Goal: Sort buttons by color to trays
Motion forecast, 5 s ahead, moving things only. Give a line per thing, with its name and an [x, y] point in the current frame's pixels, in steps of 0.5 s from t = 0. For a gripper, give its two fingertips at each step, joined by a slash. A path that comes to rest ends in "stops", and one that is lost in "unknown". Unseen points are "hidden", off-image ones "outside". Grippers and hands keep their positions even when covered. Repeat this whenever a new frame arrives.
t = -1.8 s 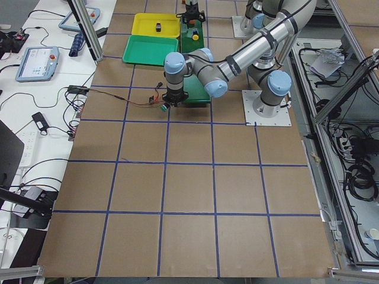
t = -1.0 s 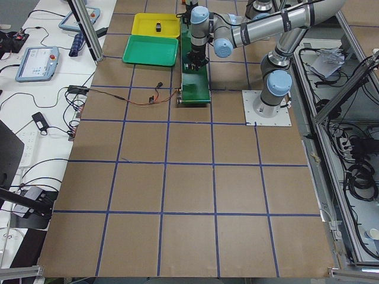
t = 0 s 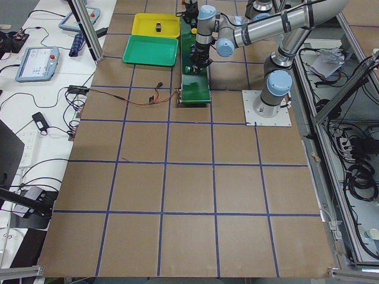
green push button: [192, 70] [193, 72] [197, 78] [197, 79] [196, 79] [195, 79] [195, 77] [195, 74] [195, 72] [194, 70] [194, 68]
yellow push button: [194, 28] [181, 21] [170, 18] [167, 19] [168, 21] stops
dark green push button: [194, 50] [193, 48] [193, 46] hidden hidden hidden hidden [193, 37] [192, 34] [192, 33] [192, 31]
robot's left gripper: [199, 73]/[199, 73] [199, 75]/[199, 75] [202, 78]/[202, 78] [205, 79]/[205, 79] [199, 81]/[203, 75] [196, 67]/[204, 57] [194, 50]/[200, 39] [193, 46]/[194, 35] [184, 44]/[185, 32] stops
robot's right gripper: [197, 29]/[193, 30] [185, 23]/[181, 23] [171, 21]/[167, 21] [170, 20]/[166, 20] [176, 18]/[164, 18] [193, 19]/[181, 21] [202, 22]/[190, 23] [203, 25]/[191, 26] [202, 26]/[190, 26] [200, 26]/[188, 27] [200, 27]/[187, 28]

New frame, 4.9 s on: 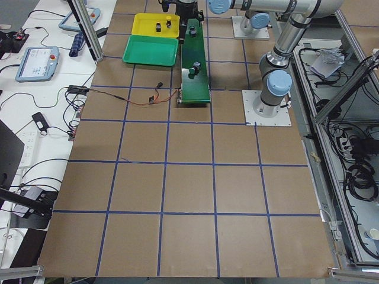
green push button: [194, 69] [194, 67] [194, 65] [194, 63] [194, 61] [194, 59] [194, 57] [194, 55] [194, 53] [193, 51] [193, 49]
dark green push button: [192, 31] [192, 29] [192, 28] [189, 27] [178, 29] [166, 32] [159, 39] [158, 49] stops
robot's right gripper: [200, 27]/[187, 28] [199, 27]/[187, 28] [199, 28]/[188, 28] [196, 29]/[190, 29] [192, 26]/[187, 26] [175, 27]/[169, 26] [163, 41]/[157, 41] [165, 38]/[153, 38] [175, 23]/[163, 23] [192, 19]/[179, 19] [194, 22]/[182, 22]

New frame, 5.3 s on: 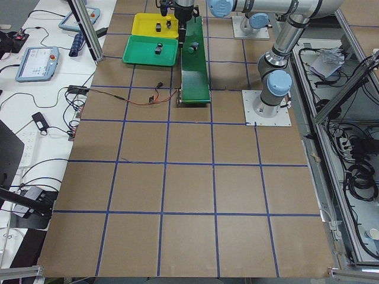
green push button: [193, 48] [193, 46] [193, 44] [193, 42] [193, 40] [192, 39] [192, 37] [192, 35] [192, 34] [192, 32] [191, 30]
robot's right gripper: [195, 23]/[183, 24] [195, 26]/[183, 26] [197, 27]/[185, 28] [198, 28]/[186, 28] [200, 28]/[188, 27] stops

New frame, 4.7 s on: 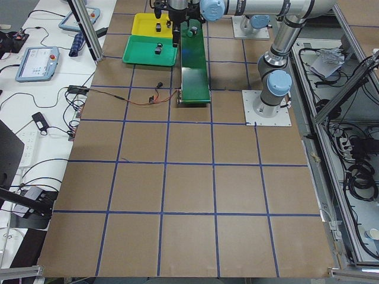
green push button: [192, 31] [191, 29] [190, 27] [182, 27] [168, 29] [153, 32] [148, 41] [144, 46] stops
robot's right gripper: [201, 29]/[189, 28] [201, 29]/[189, 28] [198, 30]/[190, 29] [191, 24]/[185, 23] [167, 27]/[161, 26] [158, 38]/[152, 37] [160, 38]/[148, 37] [164, 22]/[151, 20] outside outside outside

